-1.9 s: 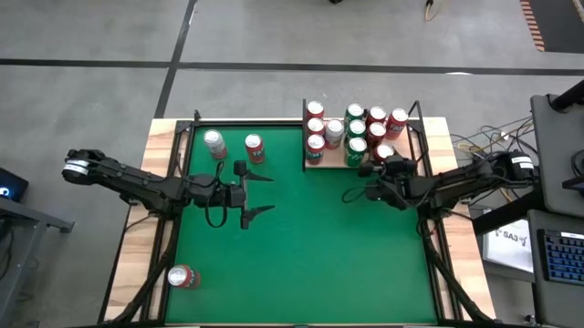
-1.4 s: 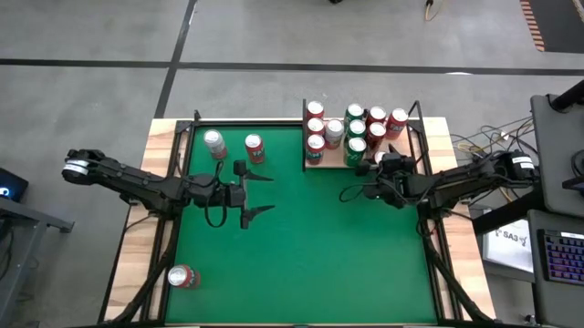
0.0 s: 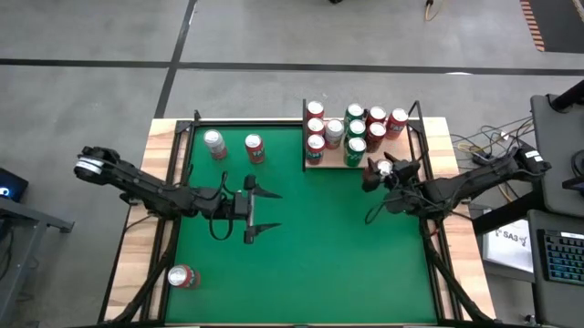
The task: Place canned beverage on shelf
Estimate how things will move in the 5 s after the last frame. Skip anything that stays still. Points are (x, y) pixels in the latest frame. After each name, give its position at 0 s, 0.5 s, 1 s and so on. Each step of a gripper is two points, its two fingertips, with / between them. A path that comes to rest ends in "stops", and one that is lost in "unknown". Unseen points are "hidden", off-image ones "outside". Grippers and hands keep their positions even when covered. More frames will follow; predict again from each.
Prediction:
red soda can: (380, 172) (370, 189) (361, 196) (356, 197) (355, 197) (355, 198) (354, 199) (359, 196) (367, 187) (374, 165) (375, 158)
robot's left gripper: (281, 198)/(281, 223) (286, 200)/(286, 225) (288, 198)/(288, 223) (288, 197)/(288, 223) (283, 194)/(283, 221) (272, 187)/(274, 213) (269, 183)/(271, 209) stops
robot's right gripper: (369, 157)/(383, 153) (357, 180)/(368, 171) (348, 190)/(359, 181) (340, 192)/(355, 181) (347, 189)/(363, 178) (349, 195)/(370, 187) (349, 199)/(370, 190) (347, 200)/(362, 193) (360, 186)/(376, 179) (372, 157)/(388, 151) (370, 154)/(385, 148)

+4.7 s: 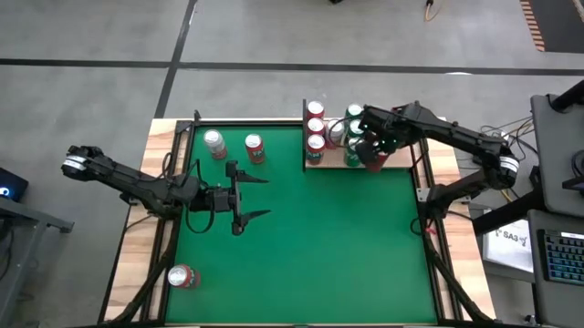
robot's left gripper: (268, 183)/(270, 210) (268, 183)/(270, 210) (268, 183)/(270, 210) (268, 183)/(270, 210) (268, 183)/(270, 210) (278, 194)/(277, 220) (289, 198)/(289, 224) (288, 200)/(288, 226) (289, 200)/(288, 226) (276, 192)/(281, 214) (258, 202)/(262, 224)
robot's right gripper: (372, 154)/(387, 147) (369, 153)/(383, 147) (371, 152)/(385, 145) (368, 150)/(385, 142) (368, 134)/(386, 125) (357, 148)/(369, 138) (352, 145)/(352, 145) (355, 146)/(355, 146) (351, 137)/(351, 137) (353, 146)/(353, 146) (345, 176)/(345, 176)

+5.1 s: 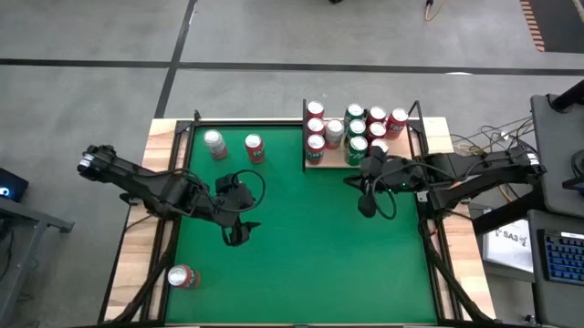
silver and red soda can: (215, 145) (215, 145) (215, 145) (215, 145) (215, 145) (216, 145) (225, 156) (239, 173) (255, 216) (273, 243) (279, 248)
robot's left gripper: (255, 200)/(260, 223) (225, 152)/(239, 169) (209, 135)/(224, 147) (207, 133)/(223, 143) (203, 131)/(220, 140) (205, 136)/(221, 144) (207, 139)/(220, 147) (228, 152)/(239, 166) (241, 207)/(249, 227) (270, 236)/(271, 257) (276, 238)/(276, 259)
robot's right gripper: (344, 180)/(344, 180) (343, 181)/(343, 181) (343, 181)/(343, 181) (343, 181)/(343, 181) (343, 181)/(343, 181) (343, 181)/(343, 181) (342, 181)/(342, 181) (335, 180)/(335, 180) (333, 189)/(333, 189) (329, 211)/(329, 211) (312, 239)/(308, 221)

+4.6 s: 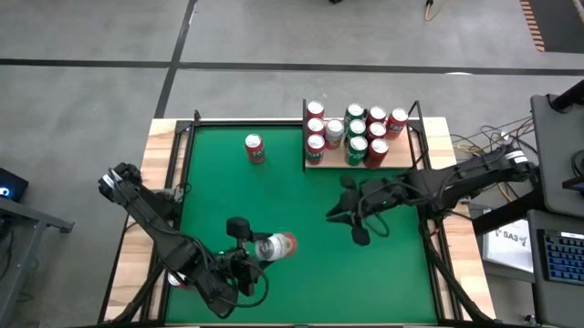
silver and red soda can: (276, 247) (279, 248) (281, 243) (280, 242) (285, 235) (306, 209) (327, 183) (336, 172) (338, 168) (336, 162) (329, 166)
robot's left gripper: (271, 236)/(273, 257) (277, 236)/(277, 257) (279, 231)/(278, 252) (280, 232)/(278, 252) (280, 225)/(278, 251) (272, 215)/(269, 238) (270, 194)/(273, 220) (264, 162)/(269, 188) (249, 140)/(258, 164) (248, 137)/(258, 162) (263, 165)/(263, 190)
robot's right gripper: (327, 219)/(326, 217) (307, 243)/(303, 221) (288, 255)/(280, 230) (283, 249)/(278, 231) (283, 248)/(280, 229) (303, 220)/(306, 203) (324, 182)/(337, 173) (328, 173)/(342, 169) (328, 170)/(343, 167) (328, 163)/(342, 161) (320, 168)/(335, 163)

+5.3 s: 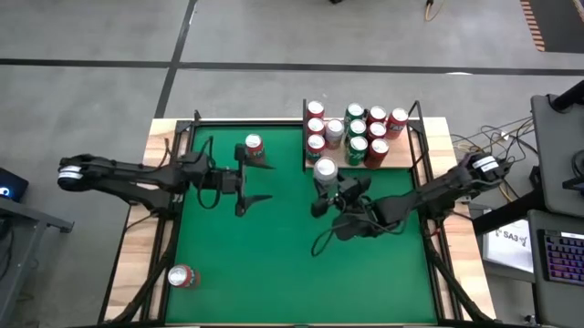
silver and red soda can: (326, 175) (318, 184) (318, 184) (318, 181) (316, 183) stops
robot's left gripper: (274, 170)/(272, 196) (290, 180)/(290, 205) (295, 178)/(299, 202) (298, 175)/(303, 202) (311, 178)/(316, 204) (312, 176)/(317, 203) (313, 179)/(316, 199) (311, 178)/(315, 198) stops
robot's right gripper: (317, 177)/(332, 169) (310, 189)/(325, 178) (309, 190)/(324, 178) (309, 187)/(324, 177) (309, 187)/(323, 176) (304, 191)/(318, 180) (304, 190)/(319, 179) (303, 191)/(321, 175) (310, 192)/(325, 171) (308, 186)/(321, 165) (305, 185)/(316, 167)

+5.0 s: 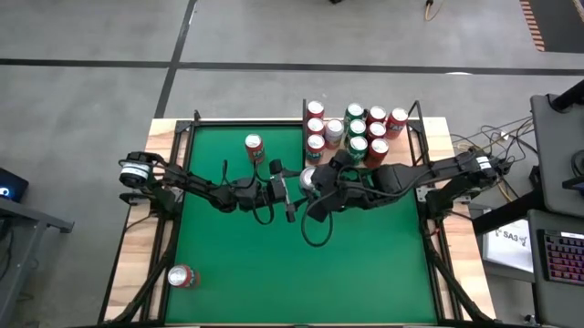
silver and red soda can: (312, 182) (313, 181) (328, 168) (336, 165) (339, 164) (337, 163) (335, 159) (335, 155) stops
robot's left gripper: (310, 176)/(315, 195) (309, 173)/(315, 196) (308, 173)/(315, 199) (288, 163)/(296, 190) (253, 150)/(263, 178) (248, 150)/(259, 177) stops
robot's right gripper: (305, 185)/(316, 167) (307, 182)/(317, 165) (321, 171)/(332, 155) (334, 163)/(346, 148) (326, 167)/(337, 155) (327, 165)/(340, 156) (327, 158)/(341, 150) (329, 153)/(343, 145) stops

